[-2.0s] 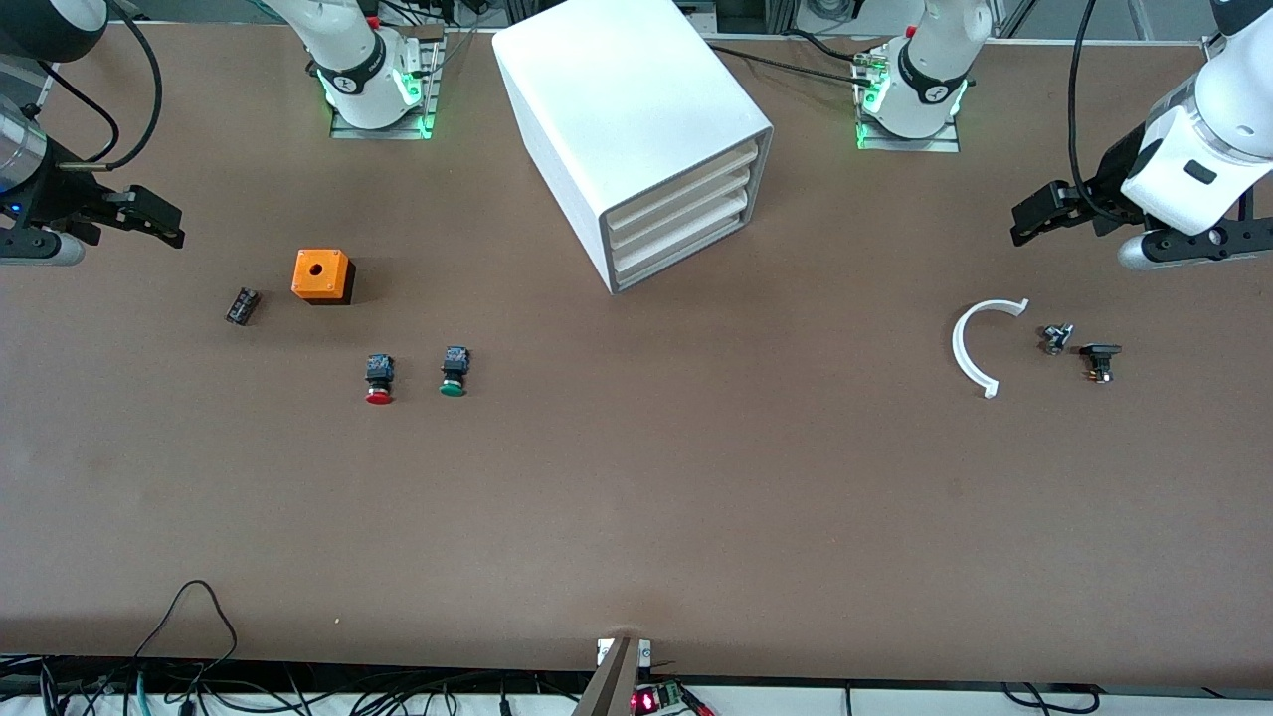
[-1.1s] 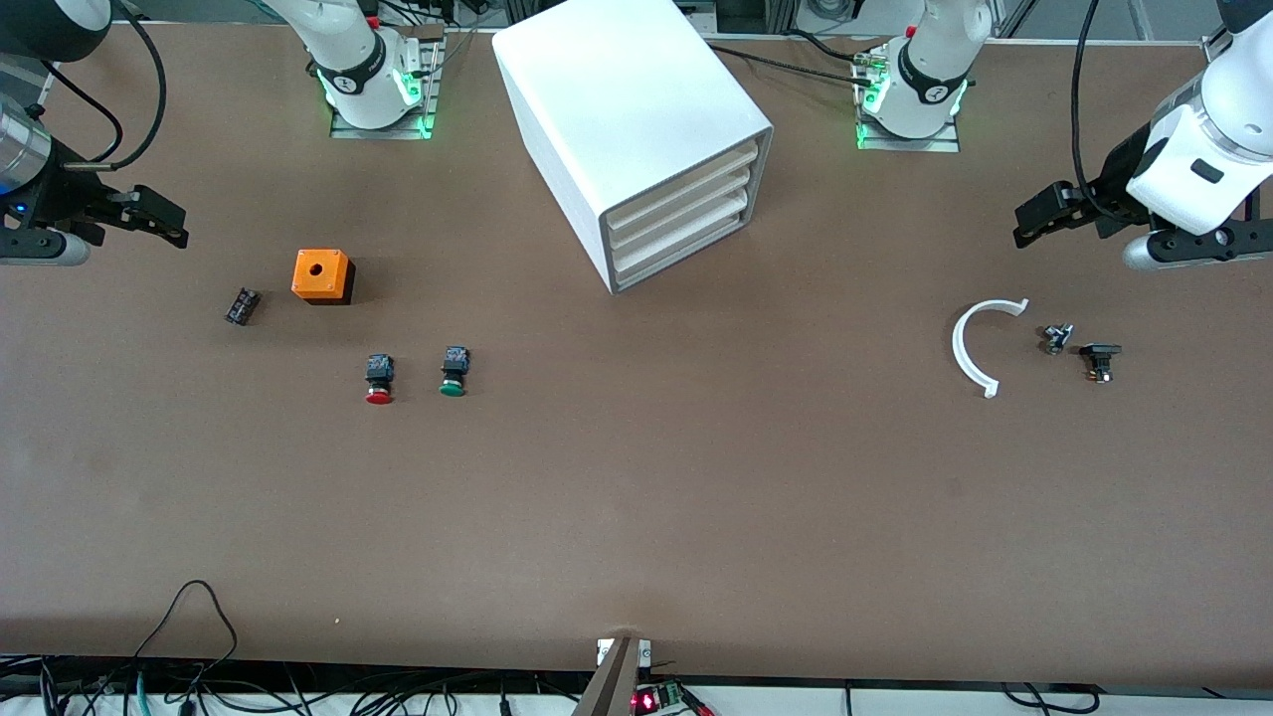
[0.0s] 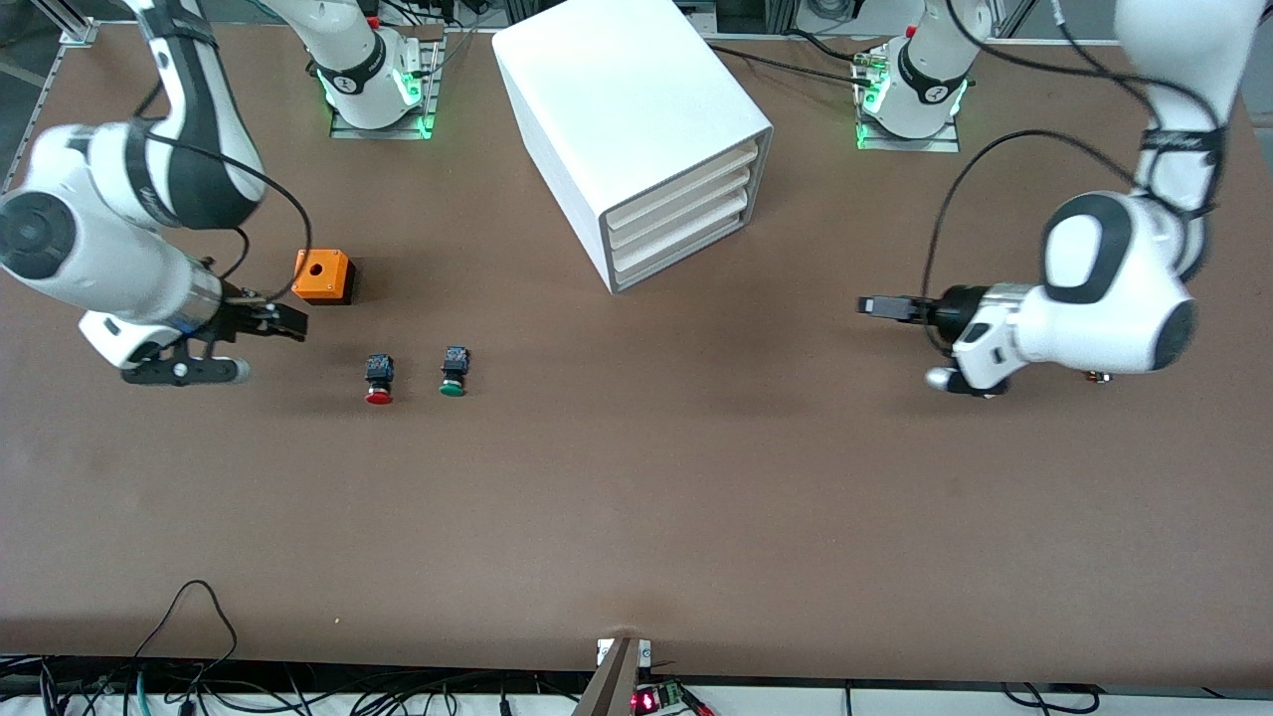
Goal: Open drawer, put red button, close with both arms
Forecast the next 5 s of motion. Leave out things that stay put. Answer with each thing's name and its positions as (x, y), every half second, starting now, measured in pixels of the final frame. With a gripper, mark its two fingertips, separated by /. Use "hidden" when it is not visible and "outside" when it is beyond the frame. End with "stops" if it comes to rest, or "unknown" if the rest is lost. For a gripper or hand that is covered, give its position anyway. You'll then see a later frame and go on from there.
red push button: (380, 378) (380, 378) (380, 378) (380, 378) (380, 378) (378, 384) (388, 395) (511, 353) (634, 311) (698, 288) (705, 283)
white drawer: (652, 167) (652, 167) (652, 167) (654, 170) (670, 194) (708, 247) stops
robot's left gripper: (856, 303)/(897, 309) (757, 246)/(784, 257) (712, 199)/(737, 214) (687, 185)/(701, 194) (716, 221)/(723, 225) (765, 278)/(776, 284) (834, 311)/(863, 330) (947, 299)/(999, 331) (1045, 226)/(1122, 246) (1045, 228)/(1121, 233) (1038, 228)/(1115, 235)
robot's right gripper: (237, 336)/(300, 336) (301, 363)/(358, 364) (345, 369)/(397, 363) (350, 363)/(401, 355) (347, 362)/(395, 356) (370, 366)/(391, 363) (357, 386)/(381, 382) (405, 391)/(432, 378) (594, 332)/(609, 307) (677, 306)/(677, 282) (691, 290)/(686, 268)

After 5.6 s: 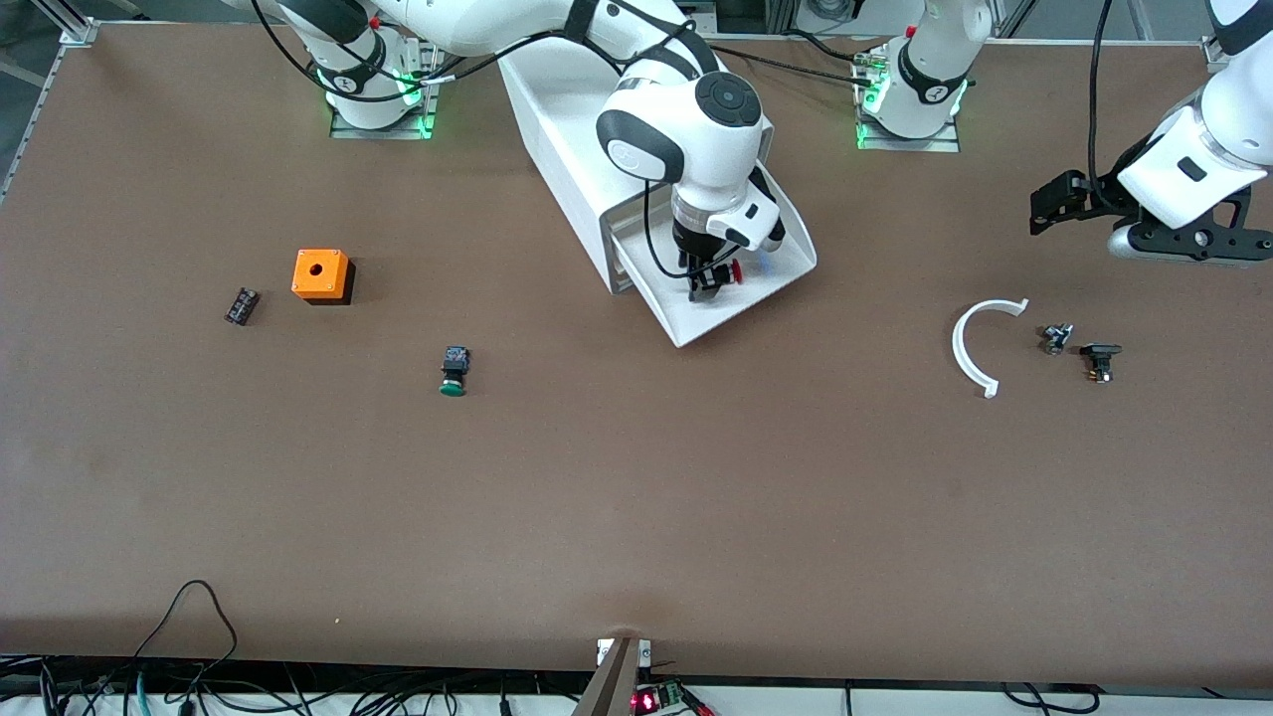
red push button: (714, 276) (714, 276) (714, 276) (714, 276) (714, 276) (709, 270) (692, 251) hidden hidden hidden hidden
white drawer: (708, 247) (708, 247) (708, 247) (708, 247) (708, 247) (703, 240) (671, 197) (652, 167) stops
robot's left gripper: (1034, 228)/(1110, 234) (1035, 229)/(1112, 234) (1026, 237)/(1101, 243) (969, 296)/(1033, 303) (843, 328)/(898, 319) (770, 307)/(819, 291) (712, 245)/(761, 232) (697, 227)/(747, 214) (795, 318)/(840, 293) (968, 269)/(1033, 254) (1054, 238)/(1128, 228)
robot's right gripper: (694, 298)/(684, 266) (706, 296)/(704, 245) (568, 347)/(607, 292) (443, 382)/(513, 365) (328, 364)/(398, 377) (170, 353)/(246, 370) (72, 298)/(152, 309) (74, 294)/(155, 302) (83, 272)/(162, 279) (94, 247)/(170, 253) (84, 248)/(161, 255)

